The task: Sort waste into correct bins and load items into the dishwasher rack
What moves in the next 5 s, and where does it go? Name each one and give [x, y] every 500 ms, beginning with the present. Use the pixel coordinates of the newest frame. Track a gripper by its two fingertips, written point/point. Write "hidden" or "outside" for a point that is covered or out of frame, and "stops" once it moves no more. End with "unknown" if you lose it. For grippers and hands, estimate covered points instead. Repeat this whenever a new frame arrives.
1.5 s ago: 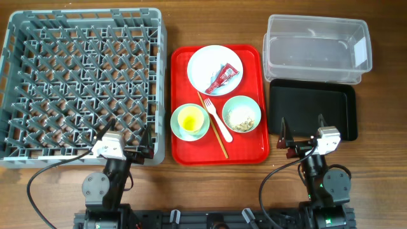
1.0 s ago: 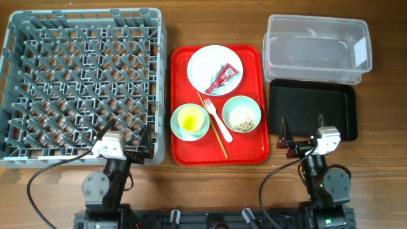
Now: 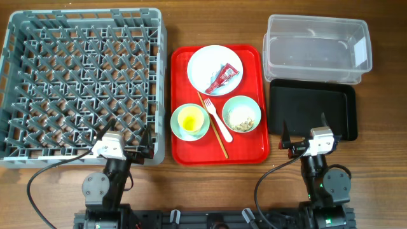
crumpled white napkin: [206, 70] [206, 70] [206, 70] [206, 70] [206, 70] [206, 70] hidden [287, 40] hidden [305, 49] [305, 49]
robot's left gripper: [115, 119]/[148, 124] [114, 124]/[145, 125] [109, 118]/[141, 112] [109, 112]/[141, 106] stops
robot's right gripper: [284, 119]/[321, 114] [284, 120]/[319, 116] [286, 98]/[323, 96] [262, 82]/[293, 79] [204, 43]/[235, 37] [201, 65]/[222, 65] [213, 72]/[214, 72] [282, 27]/[299, 38] [227, 46]/[253, 56] [208, 71]/[230, 81] [217, 79]/[224, 82]

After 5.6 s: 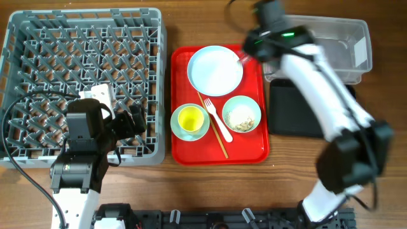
red wrapper: [249, 55] [294, 63] stops
pale green bowl: [242, 114] [242, 114] [242, 114] [242, 114] [245, 113] [262, 106] [279, 99] [291, 95] [299, 91] [307, 88] [289, 82]
rice and food scraps: [241, 119] [241, 119] [241, 119] [241, 119] [245, 118] [264, 112] [283, 105] [293, 106] [297, 110] [301, 115] [301, 115]
robot's right gripper: [258, 46]/[258, 46] [282, 43]/[306, 54] [223, 96]/[243, 96] [216, 108]/[229, 110] [222, 111]/[226, 113] [228, 109]/[229, 110] [269, 81]/[269, 81] [295, 88]/[295, 88] [320, 77]/[320, 77] [320, 76]/[319, 77] [290, 75]/[290, 75]

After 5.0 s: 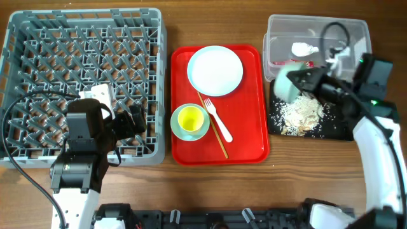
pale green bowl: [289, 82] [254, 59] [239, 65] [223, 72] [214, 76] stops
yellow cup: [191, 119] [191, 119] [191, 119] [191, 119] [193, 118] [198, 106] [204, 83] [209, 71] [196, 79] [191, 80] [189, 80]
robot's left gripper: [110, 114]/[142, 107] [110, 114]/[142, 107] [110, 114]/[142, 107] [110, 114]/[142, 108] [111, 115]/[143, 108] [111, 115]/[143, 108] [145, 95]/[170, 96] [174, 74]/[183, 91] [185, 70]/[193, 95] [185, 70]/[192, 94] [192, 75]/[197, 96]
robot's right gripper: [290, 75]/[290, 75] [243, 60]/[243, 60] [204, 77]/[204, 77] [198, 87]/[214, 83] [199, 111]/[213, 109] [206, 116]/[206, 116] [231, 72]/[231, 72] [223, 72]/[223, 72] [207, 83]/[207, 83] [201, 84]/[201, 84] [201, 84]/[201, 84]

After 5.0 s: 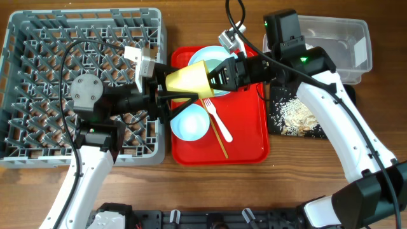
yellow cup: [189, 80] [189, 78] [183, 76] [140, 80] [109, 92] [105, 105] stops
robot's left gripper: [192, 75]/[197, 96] [192, 77]/[196, 93] [183, 76]/[187, 87] [145, 88]/[155, 85] [89, 109]/[106, 100] [93, 110]/[109, 102] [90, 112]/[119, 98] [165, 98]/[196, 102] [200, 129]/[215, 135] [205, 133]/[208, 134] [206, 132]/[206, 132]
robot's right gripper: [201, 84]/[201, 84] [201, 84]/[201, 84] [200, 82]/[202, 84] [226, 87]/[233, 89] [291, 101]/[303, 105] stops

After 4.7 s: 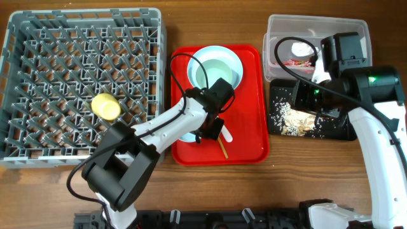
pale green bowl: [214, 76] [214, 76] [214, 76] [214, 76] [214, 76] [214, 76] [214, 76] [208, 75] hidden hidden [137, 31]
light blue bowl: [190, 123] [188, 120] [140, 65] [128, 65] [119, 70] [116, 79] stops
robot's left gripper: [206, 133]/[208, 133] [206, 127]/[206, 127] [153, 65]/[153, 65] [135, 54]/[135, 54] [102, 76]/[104, 64] [105, 63]/[124, 57] [217, 59]/[242, 75] [219, 84]/[223, 86] [218, 71]/[218, 71] [147, 26]/[147, 26] [141, 29]/[141, 29]

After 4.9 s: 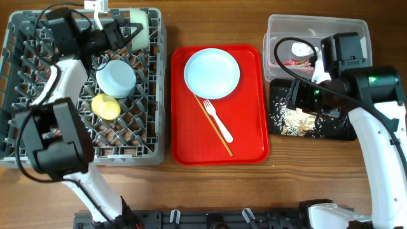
pale green bowl: [139, 29] [126, 39] [120, 45] stops
wooden chopstick: [213, 125] [213, 125] [213, 125] [213, 125] [213, 125] [211, 126] [207, 127] [203, 127] [193, 114] [161, 89] [149, 91]
robot's left gripper: [142, 27]/[142, 27] [125, 34]/[125, 33] [79, 45]/[76, 35] [124, 71]/[148, 57] [181, 103]/[212, 100] [187, 126]/[217, 123] [187, 130]/[215, 127] [198, 131]/[204, 130] [195, 127]/[195, 127] [155, 81]/[155, 81] [138, 82]/[154, 82]
robot's right gripper: [287, 100]/[307, 106] [287, 101]/[307, 106] [287, 101]/[307, 106] [285, 100]/[310, 107] [281, 99]/[314, 108] [283, 100]/[318, 110] [284, 104]/[319, 114] stops

